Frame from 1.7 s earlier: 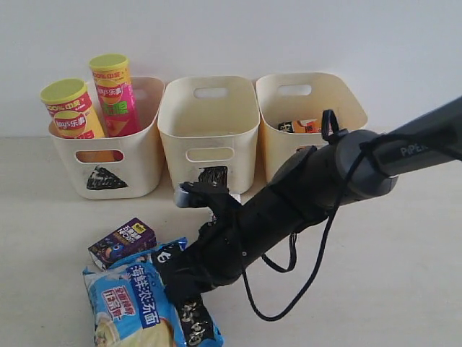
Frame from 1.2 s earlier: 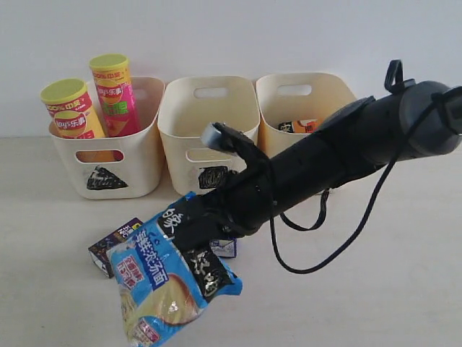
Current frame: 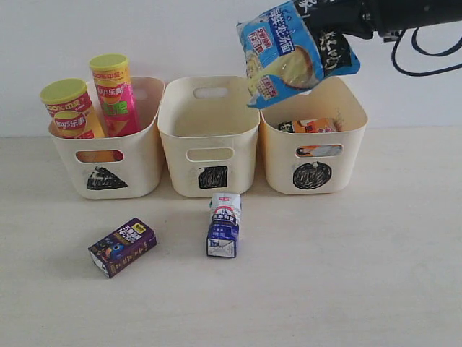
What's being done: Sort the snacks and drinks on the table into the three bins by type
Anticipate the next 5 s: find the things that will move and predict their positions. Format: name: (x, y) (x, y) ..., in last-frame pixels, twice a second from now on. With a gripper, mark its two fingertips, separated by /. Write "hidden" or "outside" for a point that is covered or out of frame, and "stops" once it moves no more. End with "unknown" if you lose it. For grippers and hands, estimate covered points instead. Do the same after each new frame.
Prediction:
blue noodle packet: (295, 50) (308, 75) (316, 101) (316, 121) stops
robot's right gripper: (310, 20)/(311, 21) (324, 49)/(325, 49) (313, 66)/(333, 75) (316, 61)/(340, 64) (328, 89)/(332, 89) (316, 131)/(316, 131) (246, 196)/(246, 196) (216, 212)/(227, 205) (183, 236)/(245, 214) (196, 241)/(252, 225) (207, 236)/(233, 229)

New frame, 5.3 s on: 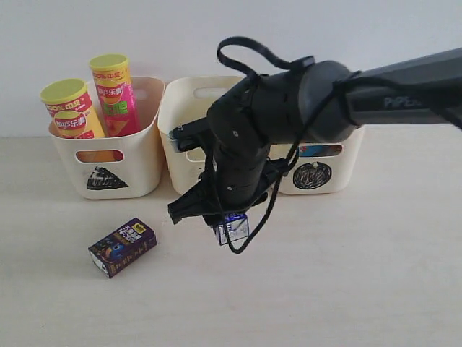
blue and white milk carton: (228, 211) (194, 128) (206, 83) (208, 116) (210, 149) (207, 160) (207, 160) (207, 160) hidden hidden hidden
purple juice box: (123, 247) (123, 247) (123, 247) (123, 247) (123, 247) (123, 247) (123, 247) (123, 247) (123, 247) (123, 248) (124, 218)
robot's right gripper: (210, 223)/(236, 211) (184, 145)/(212, 134) (195, 94)/(220, 86) (198, 102)/(220, 95) (190, 101)/(223, 91) (204, 99)/(233, 87) (159, 153)/(159, 153) (126, 221)/(159, 200) (85, 252)/(139, 208) (89, 268)/(141, 224) (95, 275)/(140, 238)

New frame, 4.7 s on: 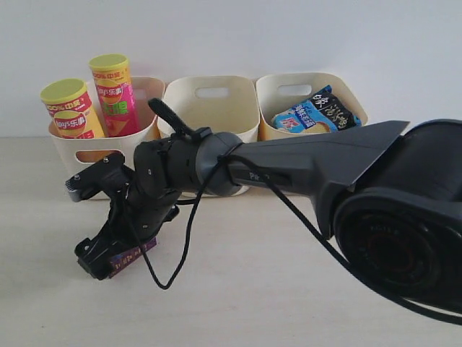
purple juice box: (123, 248) (124, 197) (138, 146) (194, 97) (205, 86) (213, 98) (221, 114) (228, 142) (237, 148) stops
robot's right gripper: (88, 272)/(141, 229) (97, 269)/(139, 234) (121, 163)/(165, 132) (167, 108)/(210, 87) (178, 104)/(220, 89) (193, 107)/(235, 104) (193, 114)/(235, 111) (188, 114)/(240, 110) (199, 108)/(235, 105) (242, 125)/(244, 124) (364, 128)/(367, 127)

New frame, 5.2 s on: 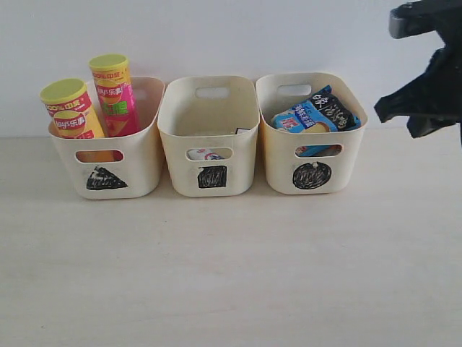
robot's right gripper: (412, 132)/(415, 131) (460, 136)/outside outside outside outside outside outside outside outside stops

